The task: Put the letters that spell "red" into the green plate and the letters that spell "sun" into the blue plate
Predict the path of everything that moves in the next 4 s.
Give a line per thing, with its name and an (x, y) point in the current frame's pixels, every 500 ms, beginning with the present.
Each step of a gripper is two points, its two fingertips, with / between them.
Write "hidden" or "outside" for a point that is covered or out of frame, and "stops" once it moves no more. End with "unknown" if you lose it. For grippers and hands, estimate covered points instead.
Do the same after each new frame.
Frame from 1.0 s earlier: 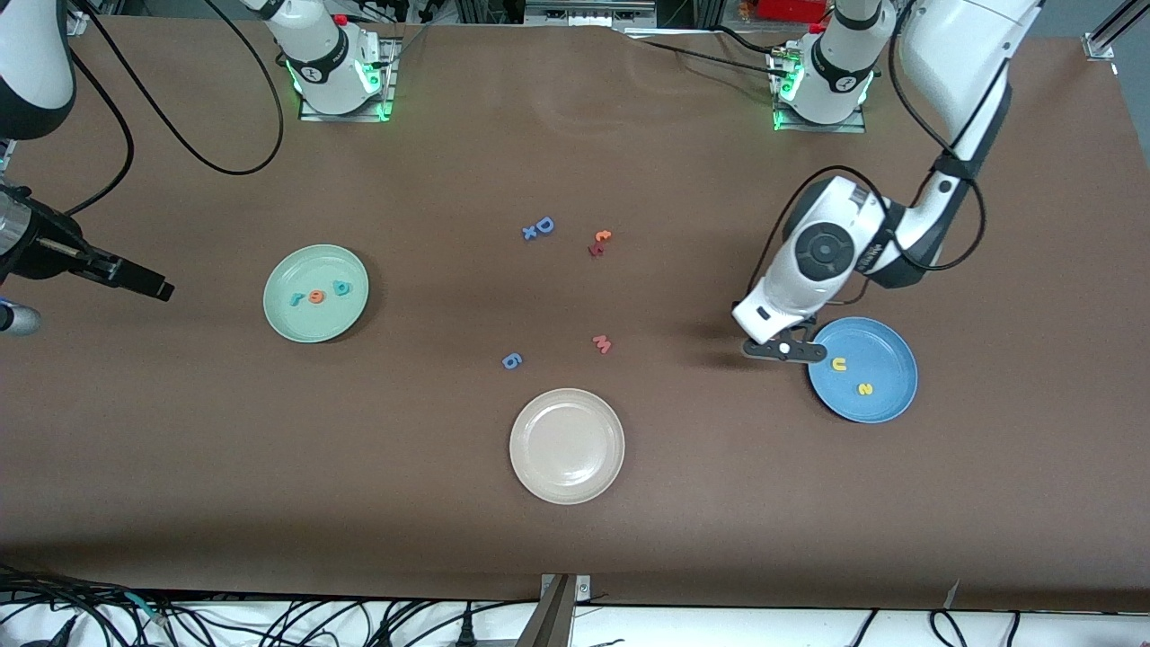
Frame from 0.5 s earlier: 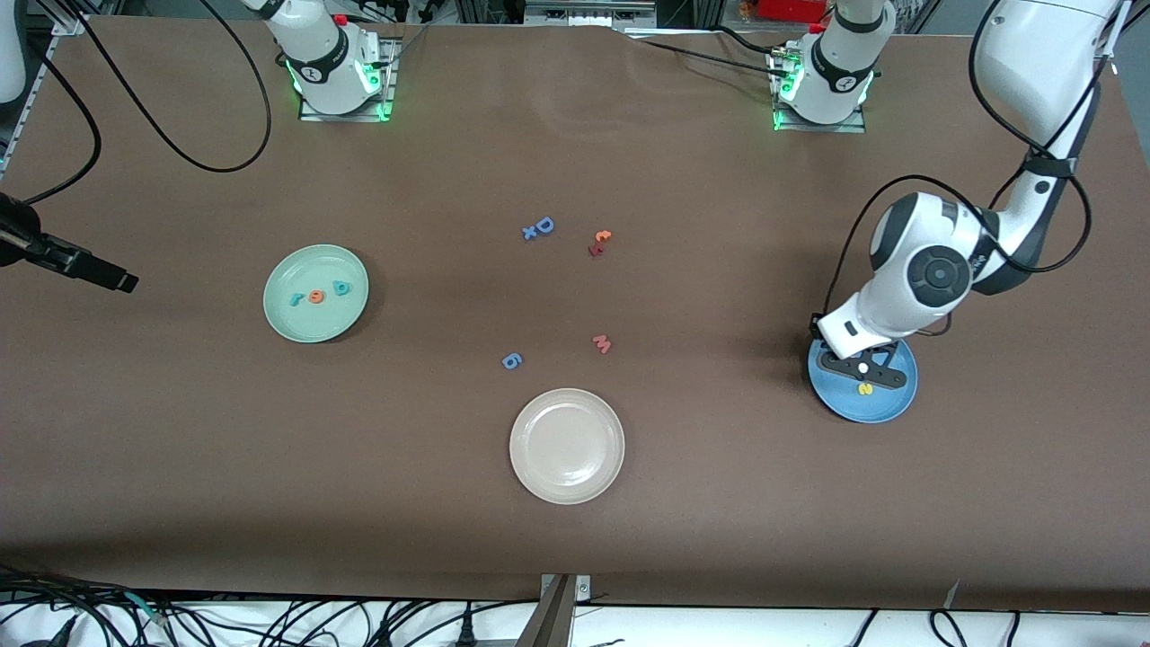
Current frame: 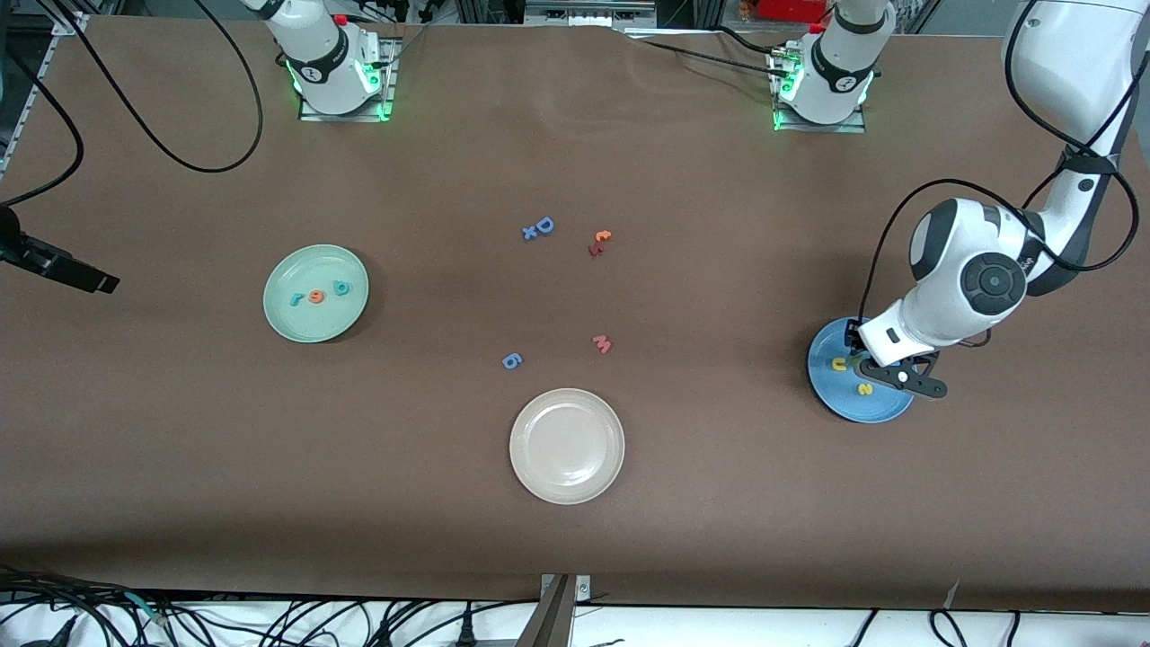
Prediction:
robot's left gripper: (854, 350)/(877, 358) (877, 355)/(931, 369) (893, 354)/(955, 371) (882, 343)/(948, 361) (913, 330)/(985, 343) (946, 310)/(1019, 320) (948, 301)/(1022, 310) (955, 301)/(1029, 309) (960, 298)/(1035, 310)

